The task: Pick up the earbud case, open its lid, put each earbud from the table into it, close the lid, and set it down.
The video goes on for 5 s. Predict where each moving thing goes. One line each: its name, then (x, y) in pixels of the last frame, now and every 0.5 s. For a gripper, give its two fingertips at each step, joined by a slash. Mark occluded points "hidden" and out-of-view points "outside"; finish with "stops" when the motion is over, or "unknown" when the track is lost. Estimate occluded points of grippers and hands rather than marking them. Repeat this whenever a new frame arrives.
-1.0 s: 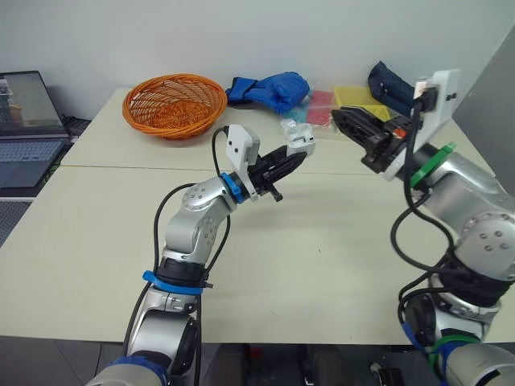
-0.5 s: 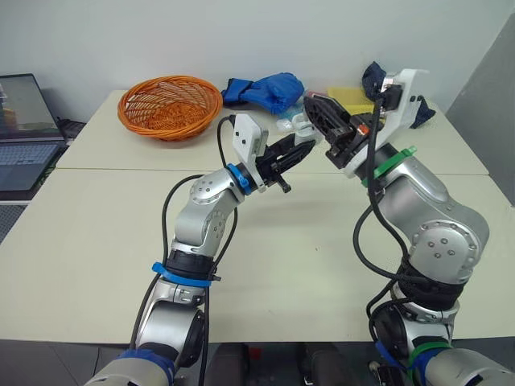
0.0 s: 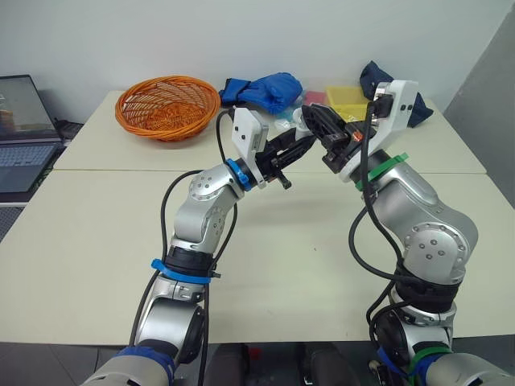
white earbud case: (307, 124) (308, 122) (309, 122) (308, 124) (311, 133) (328, 153) (328, 164) (329, 169) (329, 160) (326, 155) (318, 160)
white earbud: hidden hidden hidden (315, 123) (321, 132) (339, 152) (339, 162) hidden hidden hidden hidden
white earbud: hidden hidden hidden hidden (306, 134) (321, 153) (322, 162) hidden hidden hidden hidden
left gripper: (316, 137)/(306, 127) (316, 136)/(306, 127) (316, 136)/(306, 127) (316, 138)/(305, 128) (317, 147)/(307, 137) (331, 169)/(321, 154) (332, 178)/(323, 165) (332, 178)/(323, 165) (332, 169)/(323, 156) (331, 163)/(321, 151) (324, 167)/(315, 156)
right gripper: (302, 107)/(310, 105) (300, 110)/(308, 108) (294, 113)/(310, 109) (288, 111)/(319, 102) (318, 106)/(343, 90) (345, 135)/(349, 132) (325, 141)/(328, 138) (324, 142)/(327, 138) (327, 131)/(331, 127) (325, 124)/(329, 121) (323, 142)/(328, 135)

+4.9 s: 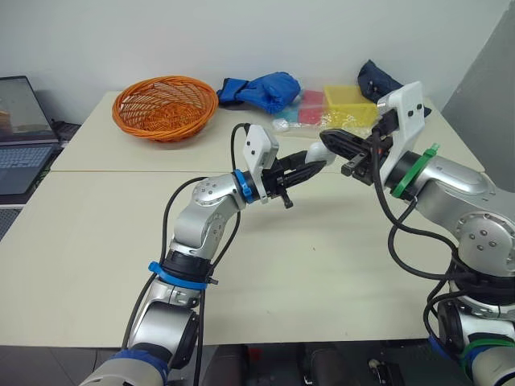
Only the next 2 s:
white earbud case: (321, 155) (308, 178) (295, 200) (285, 214) (278, 226)
left gripper: (327, 162)/(317, 151) (312, 185)/(305, 177) (298, 206)/(292, 199) (286, 216)/(281, 211) (276, 224)/(273, 221)
right gripper: (319, 134)/(323, 131) (335, 174)/(345, 152) (348, 209)/(363, 172) (351, 227)/(363, 190) (353, 241)/(363, 204)

